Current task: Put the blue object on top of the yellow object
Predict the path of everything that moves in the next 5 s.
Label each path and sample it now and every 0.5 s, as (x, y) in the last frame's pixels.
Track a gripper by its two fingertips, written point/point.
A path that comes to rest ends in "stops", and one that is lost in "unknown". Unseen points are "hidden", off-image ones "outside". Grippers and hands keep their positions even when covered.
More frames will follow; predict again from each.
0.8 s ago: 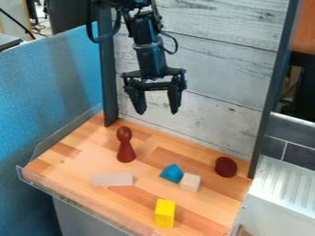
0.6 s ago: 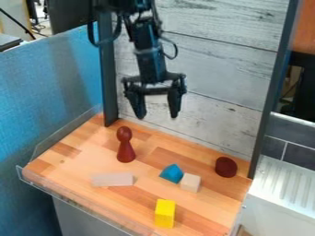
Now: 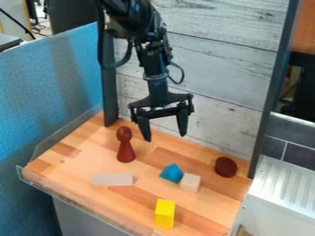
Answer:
blue triangular block: (172, 173) (172, 173) (172, 173) (172, 173) (172, 173) (172, 173) (174, 174) (187, 168) (189, 172) (181, 178) (173, 185)
beige wooden cube: (190, 183) (190, 183) (190, 183) (190, 183) (190, 183) (190, 183) (191, 184) (196, 185) stops
black robot gripper: (149, 141)/(183, 136) (154, 163)/(182, 149) (158, 175)/(181, 156) (163, 172)/(183, 154) (164, 176)/(182, 157) (164, 179)/(179, 162) (167, 177)/(179, 165) (179, 170)/(190, 158) (179, 174)/(192, 161) (170, 181)/(184, 167) (162, 188)/(177, 173)

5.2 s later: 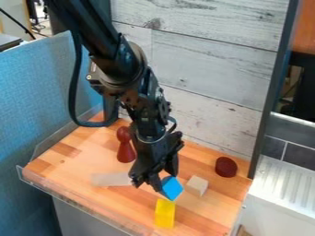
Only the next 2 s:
blue triangular block: (170, 188) (169, 197) (169, 203) stops
black robot gripper: (159, 191)/(175, 176) (157, 199)/(174, 185) (157, 207)/(175, 191) (156, 208)/(180, 191) (154, 200)/(184, 183)

